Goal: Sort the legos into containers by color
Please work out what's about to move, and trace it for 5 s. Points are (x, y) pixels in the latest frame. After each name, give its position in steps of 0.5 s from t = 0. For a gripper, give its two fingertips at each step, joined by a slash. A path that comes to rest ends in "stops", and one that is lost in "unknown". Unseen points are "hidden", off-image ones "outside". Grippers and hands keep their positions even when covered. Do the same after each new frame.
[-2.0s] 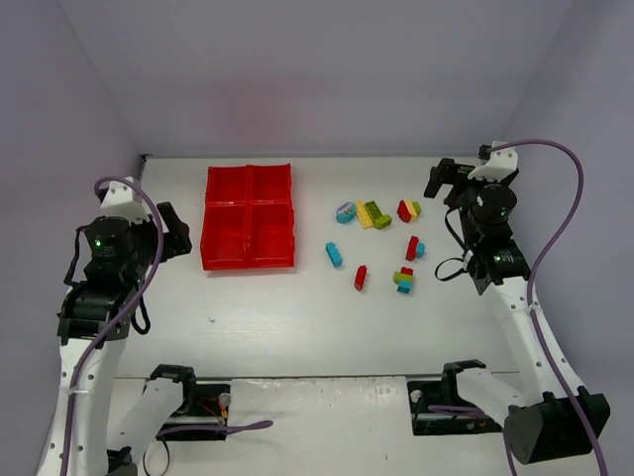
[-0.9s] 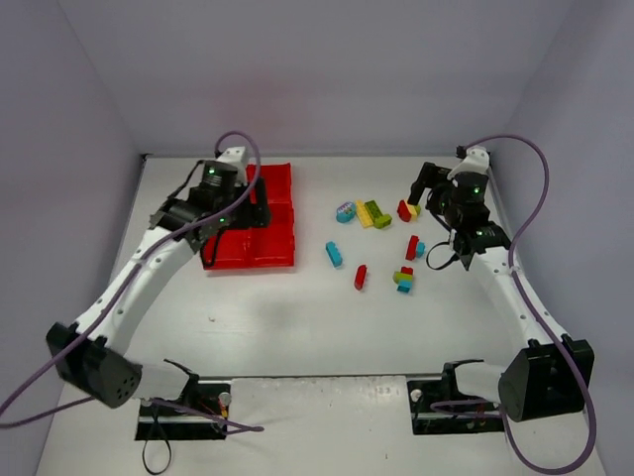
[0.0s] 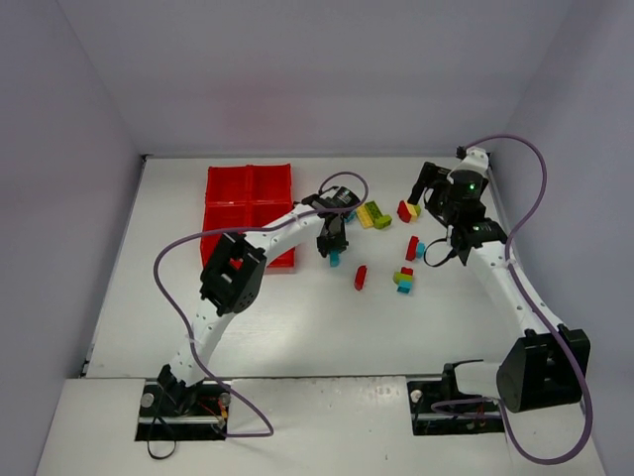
long blue brick: (334, 256) (308, 218) (222, 154) (232, 177) (237, 185) stops
rounded blue printed brick: (346, 212) (346, 212) (346, 212) (346, 212) (346, 212) (346, 212) hidden hidden hidden hidden (227, 178)
robot's left gripper: (335, 254)/(339, 253) (311, 206)/(315, 207) (225, 148)/(228, 148) (228, 163)/(237, 164) (229, 157)/(246, 159) (330, 184)/(345, 196) (333, 213)/(347, 225) (341, 206)/(351, 214) (338, 205)/(345, 210) (233, 133)/(244, 133) (225, 176)/(235, 176)
robot's right gripper: (414, 188)/(447, 197) (412, 189)/(445, 198) (407, 192)/(439, 200) (399, 195)/(431, 201) (399, 195)/(431, 202) (401, 198)/(433, 205) (403, 203)/(435, 209) (403, 207)/(436, 212) stops

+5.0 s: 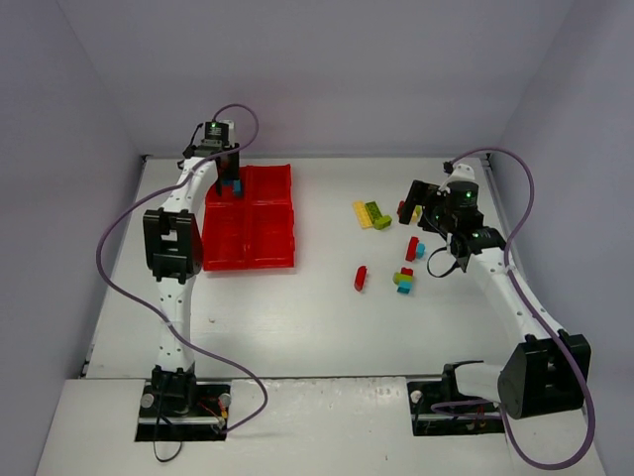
long yellow brick: (363, 214) (363, 214) (363, 214) (363, 214) (363, 214) (363, 214) hidden (333, 184) (326, 190) (322, 191) (306, 178)
robot's left gripper: (225, 176)/(235, 176) (221, 171)/(240, 171) (263, 167)/(282, 167) (257, 187)/(278, 186) (253, 191)/(274, 191) (253, 191)/(274, 191) (260, 191)/(280, 190) (288, 188)/(304, 185) (306, 185)/(321, 182) (320, 191)/(323, 191) (304, 171)/(305, 171)
robot's right gripper: (400, 210)/(432, 216) (399, 211)/(431, 217) (384, 212)/(405, 213) (359, 212)/(374, 210) (352, 218)/(366, 217) (356, 221)/(371, 219) (359, 222)/(366, 221) (337, 203)/(344, 201) (325, 206)/(331, 203) (321, 208)/(327, 205) (321, 214)/(337, 208)

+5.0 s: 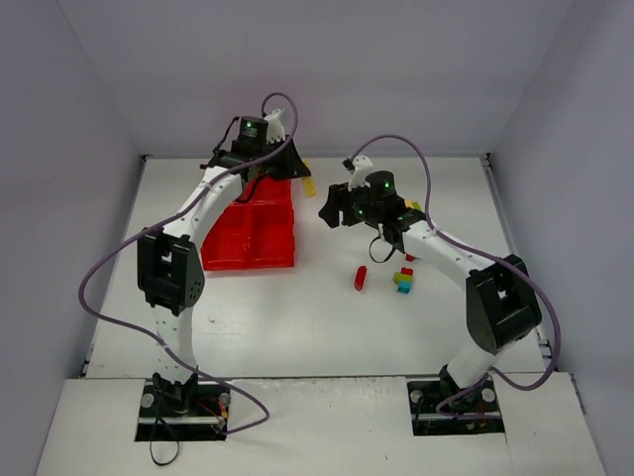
long yellow brick: (307, 178) (271, 170) (270, 187) stops
narrow red brick: (361, 278) (361, 278) (361, 278) (361, 278) (361, 278) (359, 278) (332, 261) hidden (220, 227) (241, 248) (241, 248)
robot's left gripper: (307, 174)/(309, 173) (263, 156)/(265, 156) (261, 164)/(275, 163) (289, 168)/(311, 171) (336, 254)/(356, 265) (351, 276)/(369, 285) (336, 264)/(339, 266) (249, 231)/(252, 232) (216, 233)/(222, 232) (215, 228)/(235, 227) (216, 207)/(238, 205)
robot's right gripper: (320, 214)/(336, 208) (336, 220)/(353, 216) (345, 223)/(362, 219) (379, 213)/(400, 215) (419, 210)/(443, 217) (425, 217)/(449, 227) (421, 220)/(444, 229) (398, 220)/(421, 226) (382, 221)/(404, 225) (378, 224)/(400, 225) (379, 221)/(391, 221)

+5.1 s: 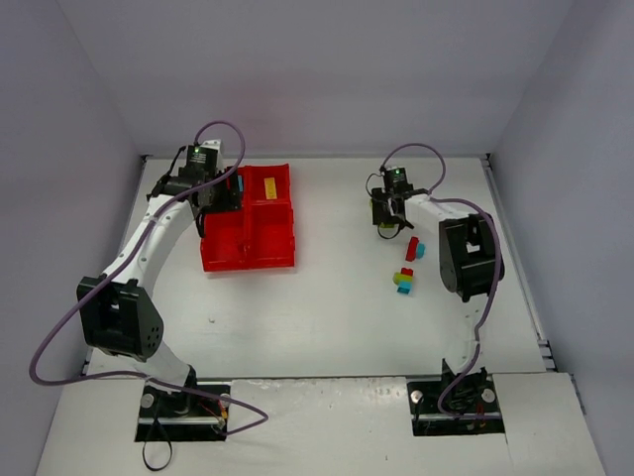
curved lime green brick: (386, 221) hidden hidden (273, 242) (270, 246) (270, 246) (270, 246) (270, 246) (268, 248) stops
long lime green brick: (377, 208) hidden (377, 208) (377, 208) (377, 208) hidden hidden (287, 210) (268, 223) stops
robot's left gripper: (216, 208)/(238, 206) (213, 207)/(236, 205) (205, 213)/(228, 211) (199, 216)/(222, 213) (203, 218)/(225, 216) (204, 220)/(227, 218) (204, 220)/(227, 218) (205, 220)/(227, 218) (205, 222)/(228, 220) (209, 222)/(231, 219) (230, 219)/(251, 218)
robot's right gripper: (377, 221)/(389, 220) (318, 210)/(329, 203) (269, 222)/(278, 213) (271, 224)/(289, 209) (351, 196)/(375, 191) (367, 209)/(382, 207) (353, 212)/(360, 210) (282, 216)/(288, 212) (259, 231)/(277, 218) (335, 196)/(357, 193) (403, 204)/(423, 208)

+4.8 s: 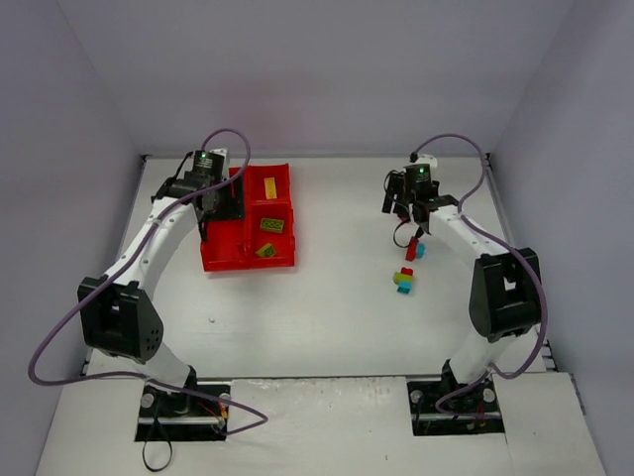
red and yellow brick stack: (406, 211) (406, 211) (406, 211) (406, 211) (406, 211) (405, 211) (387, 211) (362, 222) (348, 232) stops
small square lime green brick: hidden hidden (416, 208) (416, 208) hidden hidden hidden hidden (348, 223) (349, 222) hidden
robot's left gripper: (221, 218)/(243, 217) (233, 219)/(255, 218) (236, 219)/(258, 219) (237, 221)/(258, 220) (237, 221)/(258, 221) (237, 221)/(258, 221) (236, 223)/(258, 223) (242, 224)/(263, 224) (246, 220)/(266, 220) stops
robot's right gripper: (389, 205)/(411, 209) (403, 208)/(422, 211) (399, 204)/(418, 210) (395, 197)/(418, 212) (395, 203)/(415, 219) (398, 202)/(413, 216) (387, 203)/(404, 211) (339, 228)/(356, 222) (334, 236)/(356, 225) (336, 221)/(365, 220) (329, 230)/(359, 231)

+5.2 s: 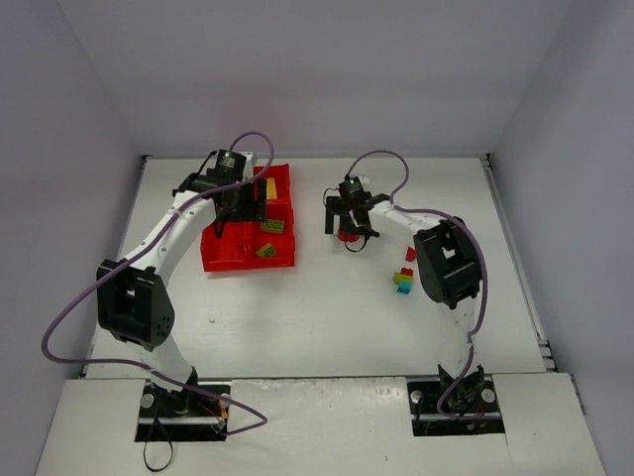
red and yellow brick stack: (348, 233) (346, 227) (342, 212) (330, 205) (329, 209) (327, 211) (328, 215) (330, 225) (330, 224) (328, 220) (324, 219)
small square lime green brick: hidden hidden hidden (318, 196) (315, 201) (313, 202) (310, 202) (289, 200) (270, 234) (270, 239) (270, 239)
robot's left gripper: (245, 221)/(266, 220) (245, 221)/(266, 221) (257, 204)/(277, 203) (288, 194)/(304, 193) (304, 200)/(319, 197) (319, 197)/(324, 196) (317, 199)/(322, 198) (292, 194)/(297, 193) (266, 221)/(280, 220) (278, 211)/(296, 208) (311, 206)/(325, 205)
robot's right gripper: (331, 231)/(360, 233) (338, 230)/(356, 232) (331, 220)/(348, 214) (315, 207)/(330, 195) (311, 211)/(325, 197) (310, 211)/(324, 197) (311, 215)/(325, 201) (315, 227)/(329, 214) (316, 228)/(329, 214) (313, 222)/(327, 209) (309, 222)/(323, 208)

